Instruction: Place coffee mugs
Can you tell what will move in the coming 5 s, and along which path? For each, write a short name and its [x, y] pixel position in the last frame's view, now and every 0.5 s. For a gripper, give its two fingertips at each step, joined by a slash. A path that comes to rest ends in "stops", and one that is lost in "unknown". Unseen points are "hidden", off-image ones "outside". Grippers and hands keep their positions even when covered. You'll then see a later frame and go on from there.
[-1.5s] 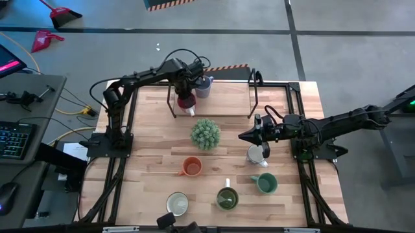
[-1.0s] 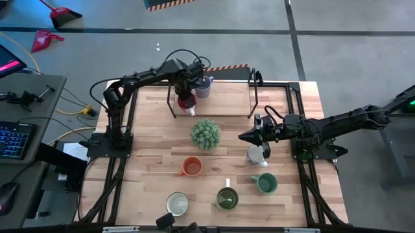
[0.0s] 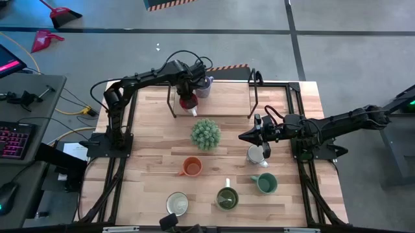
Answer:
robot's left gripper: [186, 97]/[186, 97] [188, 97]/[188, 97] [187, 97]/[188, 98] [187, 96]/[188, 98] [187, 95]/[189, 99] [186, 90]/[188, 94] [179, 99]/[180, 104] [164, 131]/[165, 135] [173, 155]/[174, 159] [174, 160]/[174, 164] [174, 161]/[173, 166]
robot's right gripper: [239, 138]/[239, 138] [239, 138]/[239, 138] [239, 139]/[239, 139] [239, 139]/[239, 139] [239, 139]/[239, 139] [239, 139]/[239, 139] [239, 139]/[239, 139] [239, 138]/[239, 138] [233, 124]/[233, 124] [216, 107]/[216, 107] [199, 107]/[199, 107]

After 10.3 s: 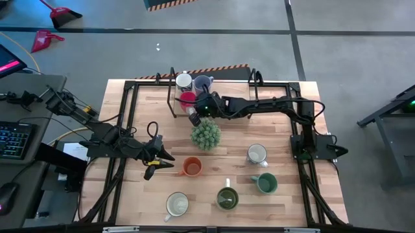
robot's right gripper: [194, 106]/[194, 106] [198, 103]/[198, 103] [193, 105]/[193, 105] [191, 105]/[191, 105] [190, 105]/[190, 105] [189, 105]/[189, 105] [194, 101]/[194, 101] [191, 101]/[191, 101] stops

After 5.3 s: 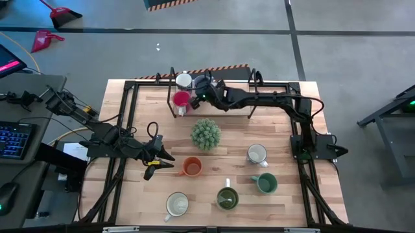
robot's left gripper: [175, 161]/[174, 166] [175, 161]/[174, 166] [175, 161]/[174, 166] [175, 161]/[174, 166] [175, 161]/[174, 166] [175, 161]/[174, 166] [175, 161]/[174, 166] [174, 161]/[173, 166] [174, 159]/[174, 164] [180, 148]/[181, 152] [184, 155]/[187, 160]
robot's right gripper: [199, 88]/[199, 88] [202, 92]/[202, 92] [203, 93]/[203, 93] [203, 92]/[203, 92] [203, 91]/[203, 91] [202, 91]/[202, 91] [198, 97]/[198, 97] [219, 107]/[219, 107] [253, 131]/[253, 131] [258, 141]/[258, 141] [260, 141]/[260, 141]

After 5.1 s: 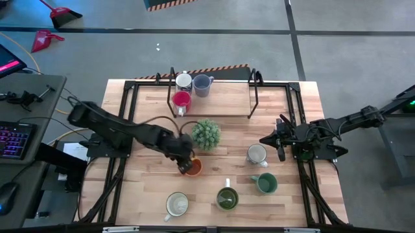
orange mug: [191, 166] [190, 166] [188, 165] [187, 165] [187, 165] [187, 165] [188, 164] [189, 159] [194, 142] [199, 123] [204, 106]
robot's left gripper: [185, 156]/[188, 161] [188, 162]/[191, 167] [189, 154]/[193, 160] [180, 152]/[183, 158] [180, 154]/[183, 159] [183, 155]/[186, 161] [186, 156]/[187, 156] [187, 153]/[187, 153] [190, 134]/[190, 134] [203, 97]/[203, 97] [199, 99]/[199, 99]

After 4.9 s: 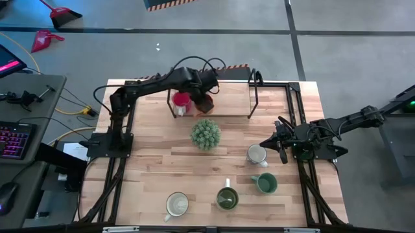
robot's left gripper: [200, 99]/[200, 99] [198, 97]/[198, 97] [200, 99]/[200, 99] [198, 98]/[198, 98] [198, 100]/[198, 100] [198, 99]/[199, 100] [197, 97]/[199, 101] [198, 90]/[202, 95] [191, 111]/[194, 117] [163, 142]/[166, 149] [162, 155]/[163, 161]

